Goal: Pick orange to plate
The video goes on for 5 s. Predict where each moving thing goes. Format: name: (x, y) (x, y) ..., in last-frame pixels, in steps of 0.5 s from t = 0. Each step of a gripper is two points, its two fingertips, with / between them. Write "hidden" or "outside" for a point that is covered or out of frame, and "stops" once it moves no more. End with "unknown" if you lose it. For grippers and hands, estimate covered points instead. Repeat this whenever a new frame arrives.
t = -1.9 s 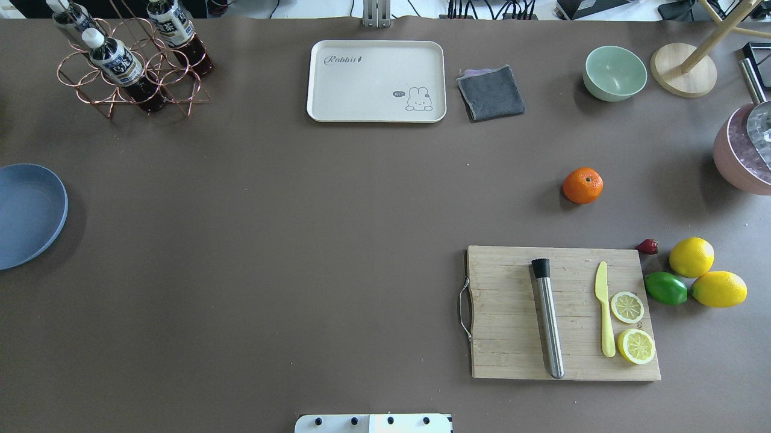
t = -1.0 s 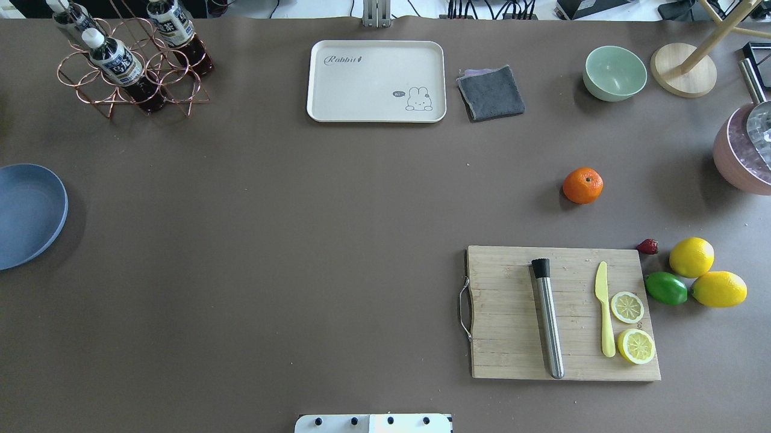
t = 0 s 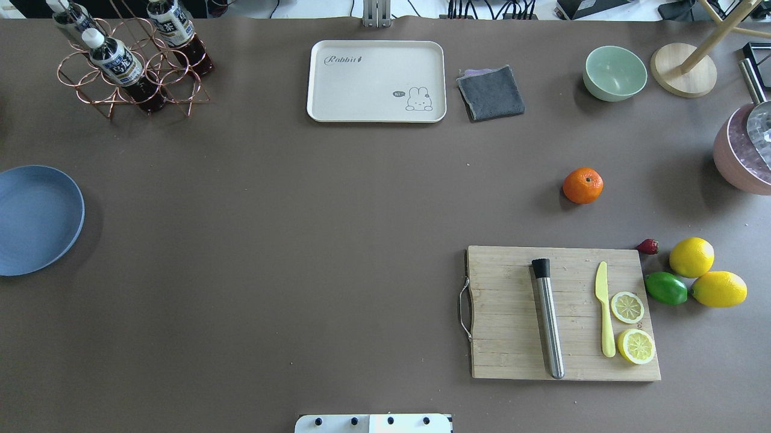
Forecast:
blue plate: (22, 220) (121, 213) (220, 205) (319, 197) (337, 209) (345, 217) (348, 222) stops
orange: (583, 185) (583, 185) (583, 185) (583, 185) (584, 185) (585, 184) (574, 176) (527, 176) (443, 200) (359, 224) (348, 230)
robot's left gripper: outside (25, 177)/(26, 177) (165, 180)/(167, 180) (259, 207)/(261, 206) (280, 221)/(281, 220) (287, 229)/(288, 228) (287, 234)/(301, 230) (250, 211)/(290, 201) (151, 177)/(191, 175) (102, 170)/(142, 173) (94, 174)/(134, 178)
robot's right gripper: outside (744, 133)/outside (644, 132)/(685, 123) (584, 149)/(624, 140) (570, 167)/(607, 159) (566, 175)/(604, 168) (564, 174)/(594, 169) (503, 151)/(536, 151) (385, 191)/(421, 195) (334, 213)/(370, 219) (330, 219)/(366, 224)

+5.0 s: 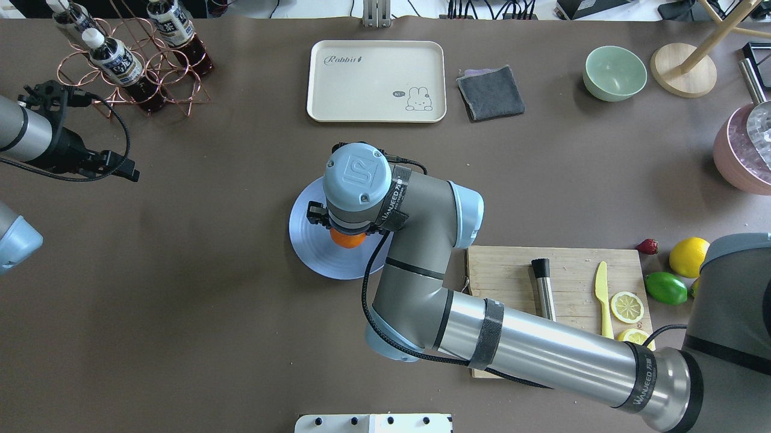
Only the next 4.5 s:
robot's left gripper: (94, 174)/(134, 178) (90, 174)/(130, 177) (80, 169)/(120, 172) (12, 153)/(53, 156) outside outside outside outside outside outside
robot's right gripper: (330, 219)/(366, 223) (331, 223)/(367, 227) (338, 212)/(383, 218) (498, 161)/(543, 164) (712, 161)/(753, 153) outside outside outside stops

